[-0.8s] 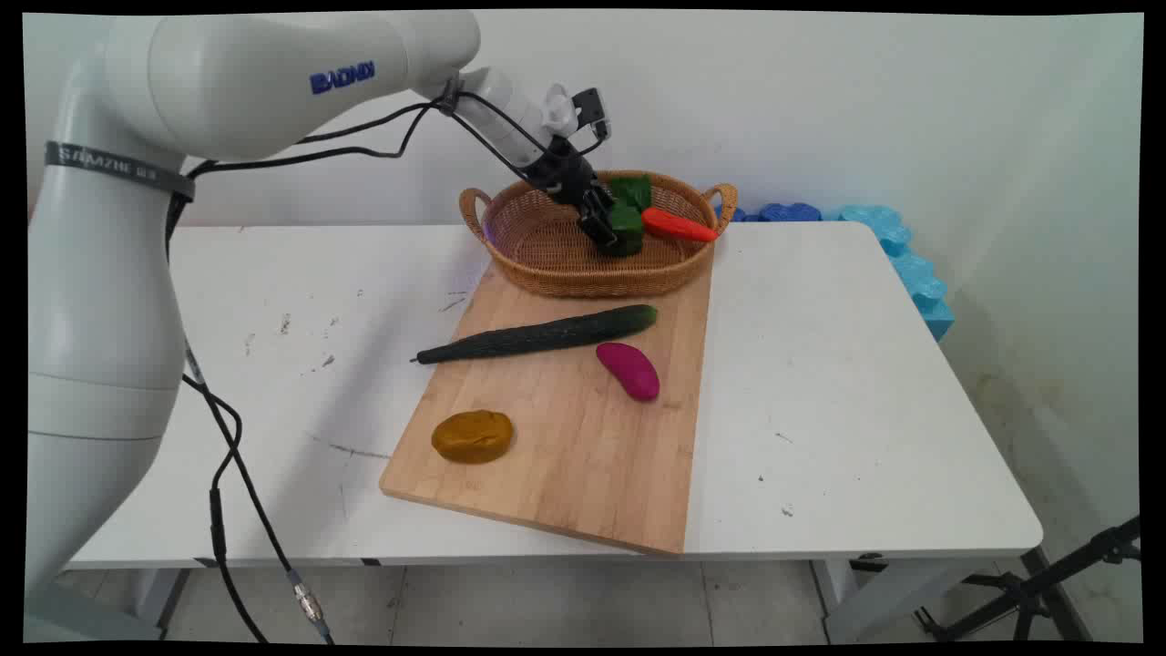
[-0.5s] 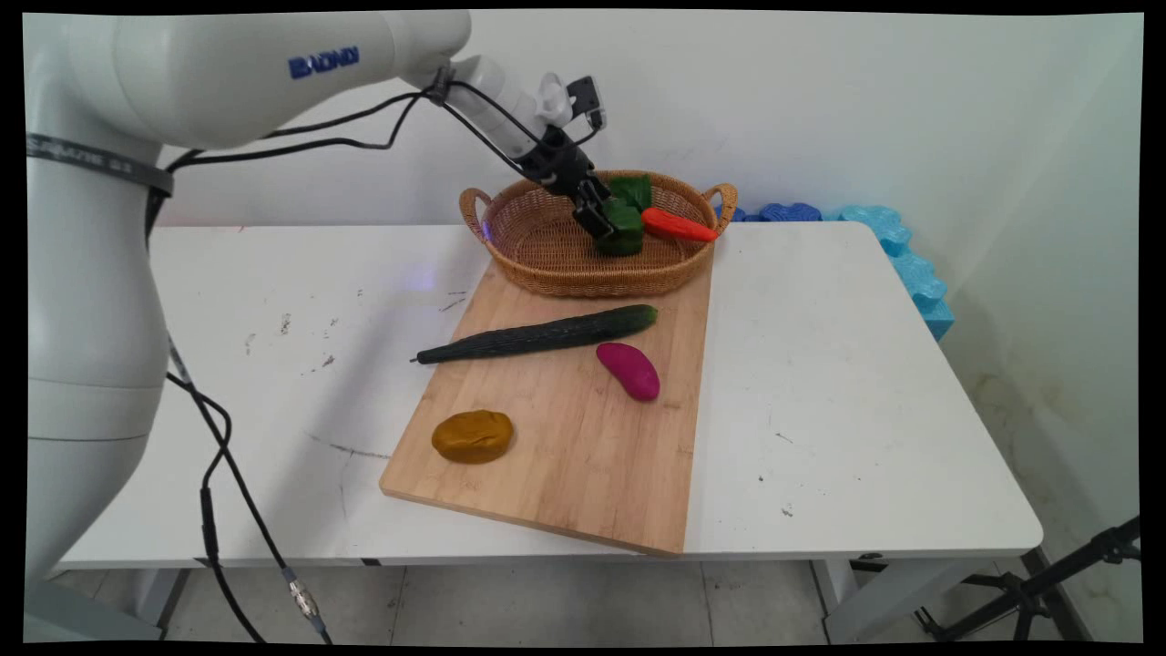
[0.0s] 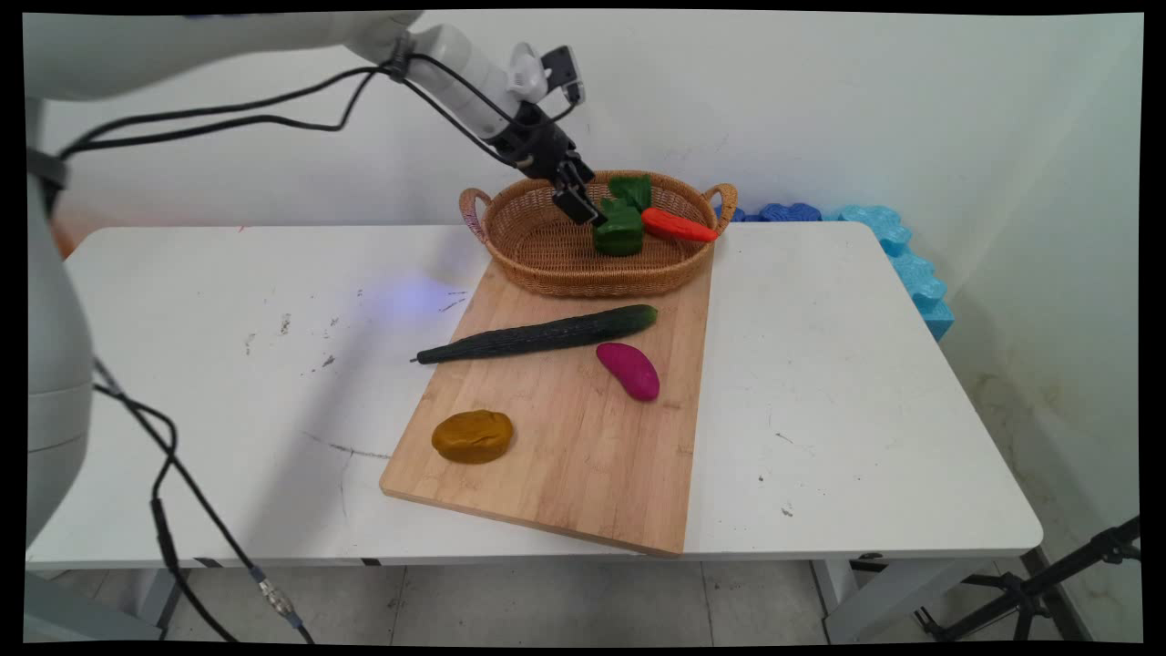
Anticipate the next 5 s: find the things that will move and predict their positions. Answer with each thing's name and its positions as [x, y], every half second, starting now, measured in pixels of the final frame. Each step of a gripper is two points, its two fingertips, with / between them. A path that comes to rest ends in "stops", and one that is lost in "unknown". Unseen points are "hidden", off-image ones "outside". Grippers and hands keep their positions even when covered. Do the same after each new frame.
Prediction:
yellow-brown potato: [474, 436] [474, 436] [474, 436] [474, 436] [474, 436] [474, 436] [474, 436] [474, 433] [478, 419] [487, 390] [505, 326]
black robot gripper: [594, 222]/[592, 177] [568, 234]/[561, 185] [541, 281]/[535, 229] [522, 335]/[518, 280] [510, 388]/[507, 329] [499, 428]/[498, 366] [488, 463]/[492, 399] [491, 458]/[491, 413] [494, 445]/[494, 400] [502, 415]/[500, 370] [517, 351]/[514, 305]

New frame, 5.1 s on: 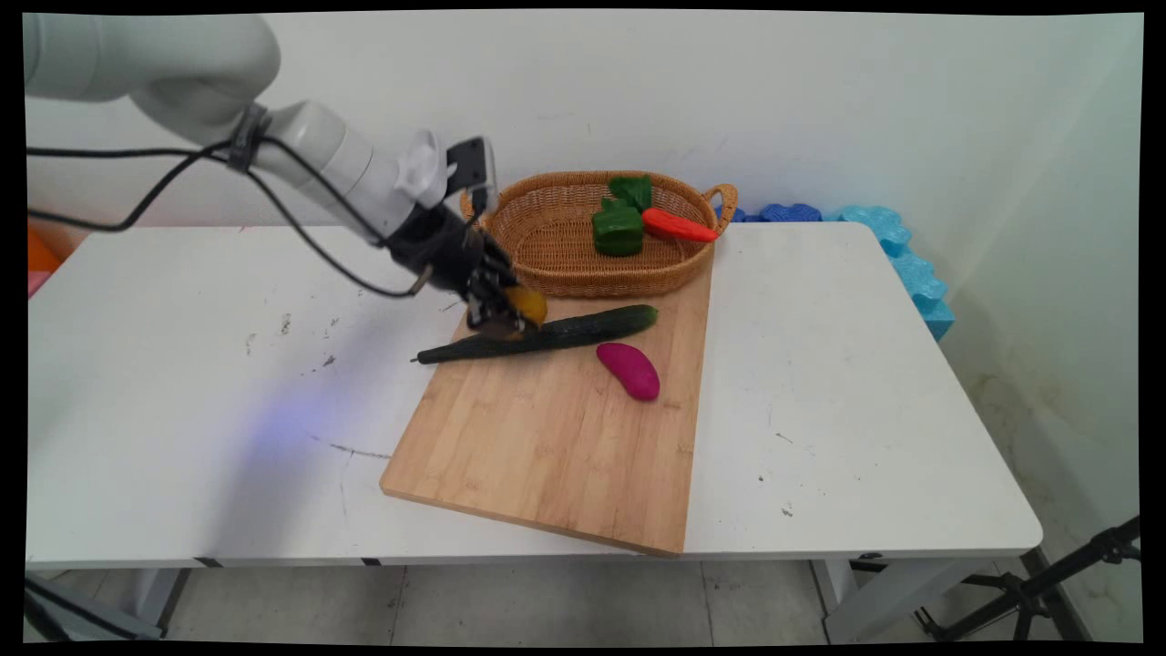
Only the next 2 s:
yellow-brown potato: [510, 308] [524, 250] [536, 210] [543, 197] [547, 206]
black robot gripper: [521, 333]/[517, 288] [536, 272]/[531, 230] [548, 230]/[541, 190] [552, 217]/[545, 179] [556, 226]/[550, 190]

